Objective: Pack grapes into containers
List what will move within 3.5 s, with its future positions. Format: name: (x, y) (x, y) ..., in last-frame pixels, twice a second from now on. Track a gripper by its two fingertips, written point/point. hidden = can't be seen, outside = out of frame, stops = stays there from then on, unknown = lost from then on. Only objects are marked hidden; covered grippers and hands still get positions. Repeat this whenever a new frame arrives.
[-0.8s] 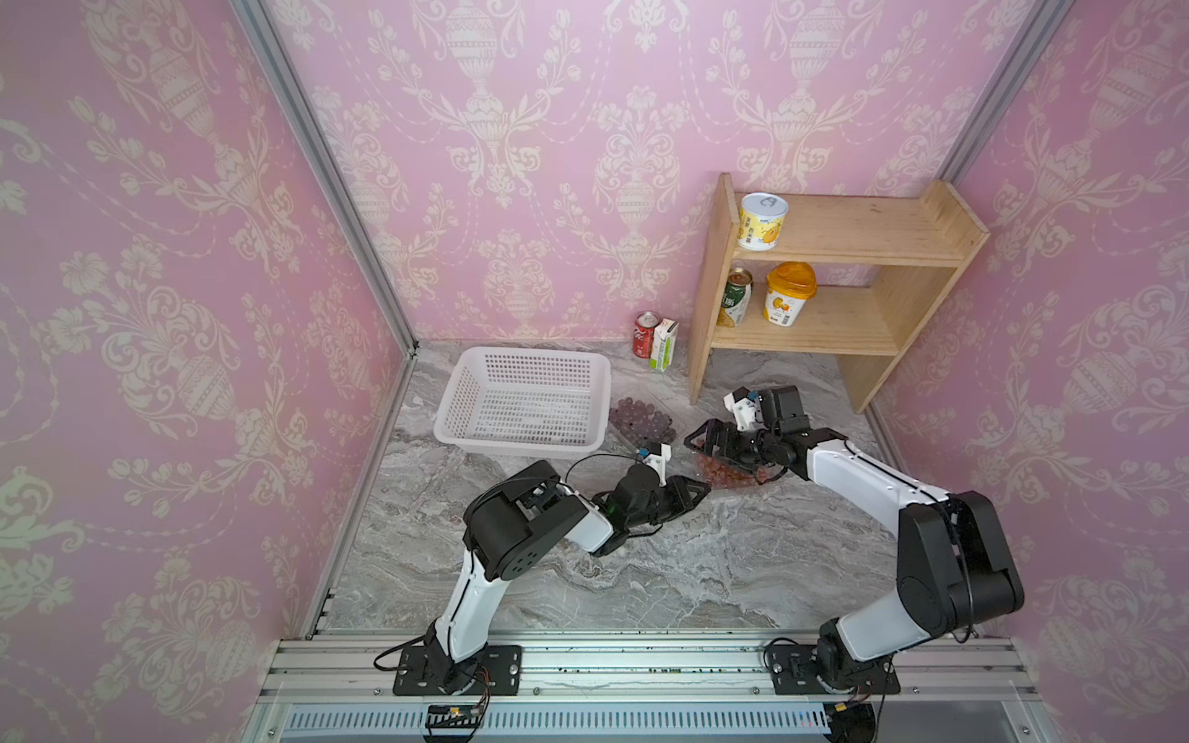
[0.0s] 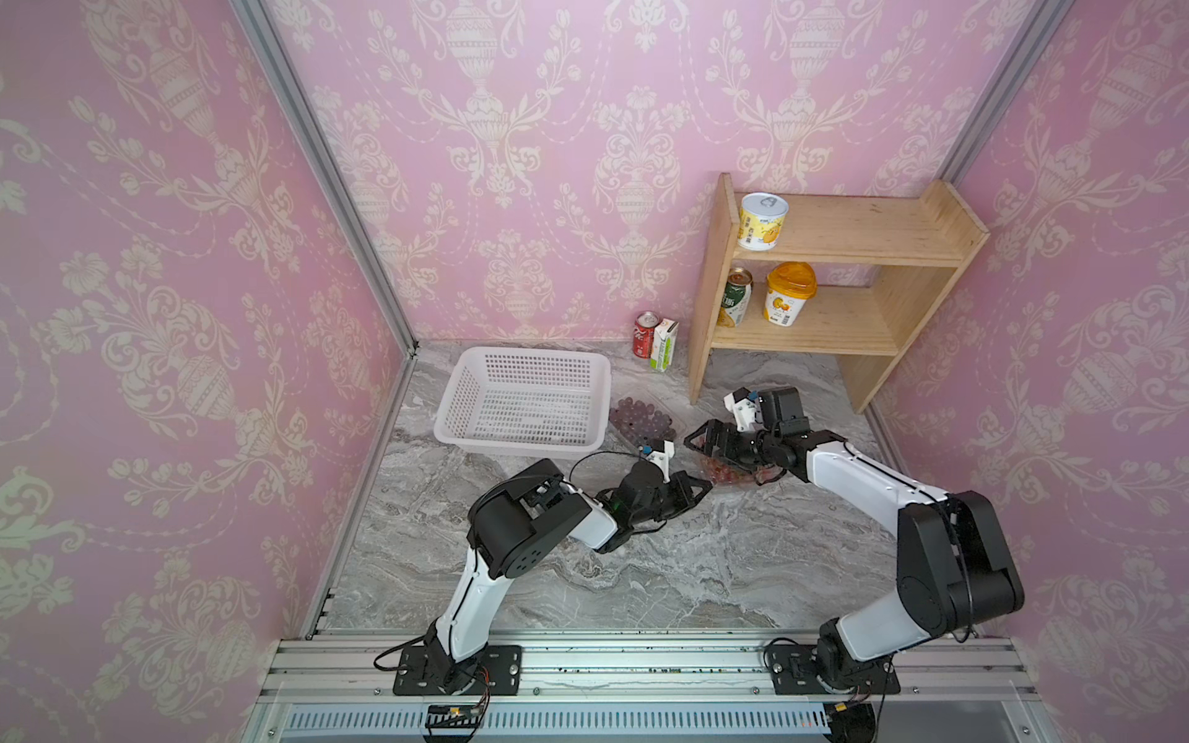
robot's left gripper: (709, 487)/(710, 486) (710, 486)/(712, 485) (710, 486)/(712, 485) (701, 492)/(711, 486) (676, 479)/(693, 477) (452, 417)/(505, 405) (436, 461)/(483, 452) (441, 452)/(487, 444)
robot's right gripper: (685, 442)/(713, 455) (685, 442)/(713, 456) (691, 440)/(720, 455) (701, 435)/(732, 449) (737, 432)/(776, 449) (804, 464)/(857, 484) (773, 455)/(822, 462) (764, 438)/(810, 442)

